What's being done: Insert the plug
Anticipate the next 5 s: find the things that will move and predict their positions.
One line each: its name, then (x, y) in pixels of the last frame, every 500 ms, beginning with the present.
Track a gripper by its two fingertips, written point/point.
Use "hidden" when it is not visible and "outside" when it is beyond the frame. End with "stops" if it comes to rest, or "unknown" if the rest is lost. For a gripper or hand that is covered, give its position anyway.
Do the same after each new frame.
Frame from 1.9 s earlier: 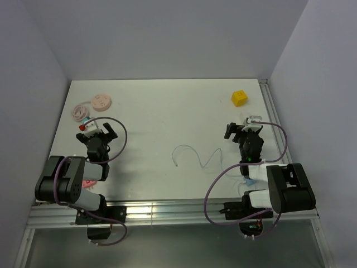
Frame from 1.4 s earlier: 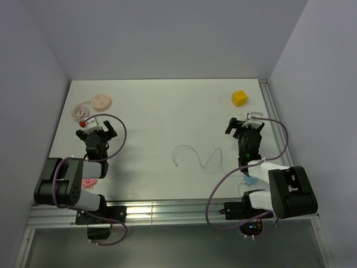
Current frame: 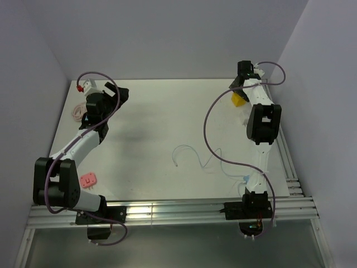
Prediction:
yellow cube socket: (239, 99) (237, 98) (231, 101) (218, 115) (211, 130) stops
white plug adapter: (245, 118) (245, 118) (245, 118) (245, 118) hidden (245, 118) (245, 118) (244, 119) (240, 121) (215, 130) (204, 139)
robot's left gripper: (115, 100)/(127, 90) (120, 99)/(132, 89) (128, 98)/(140, 90) (145, 113)/(155, 108) (153, 118)/(163, 115) (152, 121)/(165, 118) (157, 126)/(169, 124) (162, 130)/(174, 128) (168, 133)/(179, 133) (184, 130)/(188, 132) (191, 137)/(191, 140)
robot's right gripper: (235, 92)/(246, 100) (232, 93)/(242, 100) (228, 96)/(238, 102) (213, 112)/(224, 116) (204, 127)/(216, 130) (210, 119)/(227, 124) (234, 104)/(250, 109) (238, 115)/(250, 116) (239, 117)/(245, 119) (206, 121)/(210, 121) (205, 130)/(208, 130)

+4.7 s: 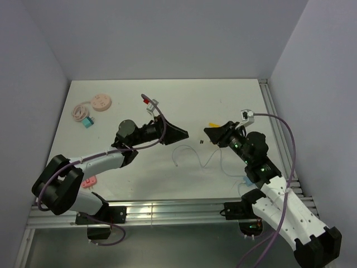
white plug adapter: (206, 139) (203, 140) (200, 139) (201, 140) (200, 148) (198, 152) (207, 139) hidden hidden hidden hidden
robot's left gripper: (187, 133)/(188, 135) (192, 137)/(192, 141) (196, 137)/(196, 140) (199, 137)/(199, 139) (194, 146)/(194, 149) (192, 151)/(191, 155) (178, 123)/(191, 129) (164, 121)/(178, 121) (165, 124)/(179, 123) stops
robot's right gripper: (206, 128)/(209, 129) (204, 130)/(206, 129) (201, 129)/(202, 129) (198, 128)/(204, 126) (199, 142)/(203, 139) (196, 148)/(198, 145) (205, 130)/(211, 130) (213, 118)/(219, 121) stops

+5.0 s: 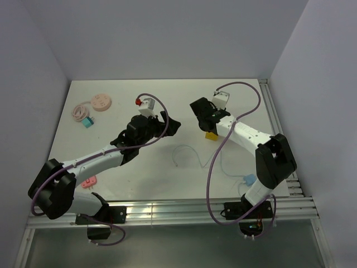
yellow cube socket: (213, 132) (212, 133) (213, 133) (214, 132) (217, 131) (216, 128) (216, 127) (215, 126) (214, 126) (214, 124) (214, 122)
white plug adapter: hidden hidden hidden (214, 129) (218, 128) (217, 125) (216, 124) (217, 123) (216, 121) (216, 118) (215, 115)
robot's right gripper: (212, 120)/(218, 122) (212, 121)/(218, 122) (213, 122)/(218, 124) (212, 128)/(218, 129) (216, 125)/(222, 126) (214, 126)/(220, 126) (214, 122)/(221, 122) (213, 121)/(224, 121) (213, 115)/(219, 115) (213, 111)/(219, 111) (212, 110)/(218, 110)

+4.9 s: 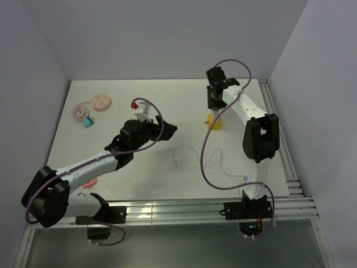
yellow cube socket: (214, 122) (212, 124) (210, 128) (208, 129) (208, 129) (208, 129) (208, 129) (207, 132) (205, 137) stops
white plug adapter: (215, 114) (213, 119) (210, 124) (209, 125) (209, 125) (209, 125) (209, 126) (208, 129) (206, 133) (208, 134) hidden
robot's left gripper: (164, 126)/(176, 127) (163, 127)/(176, 128) (164, 128)/(177, 129) (164, 132)/(178, 133) (170, 134)/(183, 135) (170, 136)/(183, 137) (171, 136)/(184, 138) (173, 138)/(185, 139) (173, 141)/(185, 143) (179, 133)/(187, 134) (183, 138)/(190, 138)
robot's right gripper: (213, 110)/(218, 110) (211, 117)/(216, 117) (204, 119)/(214, 119) (201, 113)/(219, 114) (205, 119)/(219, 119) (203, 120)/(214, 119) (205, 120)/(211, 120) (206, 125)/(212, 125) (202, 124)/(208, 124) (205, 132)/(211, 131) (207, 135)/(213, 135)

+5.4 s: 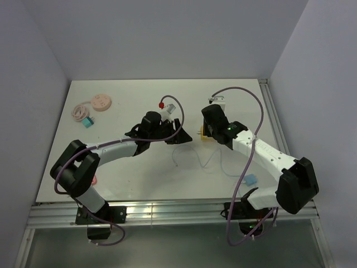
yellow cube socket: (208, 133) (204, 142) (201, 149) (201, 152) (206, 151) (210, 146) (206, 140) (205, 147) (204, 151) (205, 155) (206, 156)
white plug adapter: hidden hidden (205, 145) (204, 147) (209, 146) (211, 142) (207, 136) (207, 142) stops
robot's left gripper: (185, 139)/(192, 139) (185, 129)/(185, 129) (190, 135)/(190, 135) (194, 145)/(194, 145) (189, 141)/(193, 141) (189, 138)/(193, 138) (185, 139)/(191, 139) (187, 122)/(191, 122) (188, 131)/(191, 131) (193, 146)/(196, 146) (194, 149)/(196, 149)
robot's right gripper: (207, 128)/(213, 128) (203, 135)/(209, 134) (201, 141)/(207, 140) (199, 141)/(205, 140) (207, 142)/(213, 141) (209, 137)/(214, 137) (204, 132)/(210, 132) (203, 137)/(209, 136) (202, 136)/(208, 136) (204, 143)/(209, 142) (204, 145)/(210, 144)

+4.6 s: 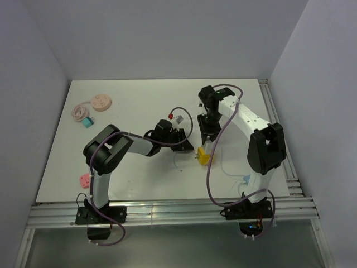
yellow cube socket: (205, 156) (206, 156) (205, 152) (202, 148) stops
white plug adapter: (208, 146) (206, 144) (202, 139) (199, 136) stops
light blue charger with cable: (250, 180) (250, 180) (250, 180) (250, 180) (250, 180) (250, 180) (248, 182) (251, 189) stops
robot's left gripper: (191, 149)/(194, 149) (194, 149)/(196, 149) (184, 145)/(191, 144) (178, 141)/(186, 140) (169, 143)/(179, 143) (167, 146)/(176, 147) (167, 146)/(176, 146) (167, 146)/(176, 146) (166, 143)/(175, 144) (169, 145)/(178, 146) (169, 145)/(178, 147)
robot's right gripper: (204, 144)/(210, 143) (203, 143)/(208, 142) (196, 138)/(208, 137) (209, 129)/(222, 129) (243, 158)/(253, 164) (247, 170)/(256, 178) (246, 177)/(253, 183) (249, 173)/(249, 173) (249, 151)/(253, 154) (245, 174)/(255, 185) (245, 177)/(252, 187)

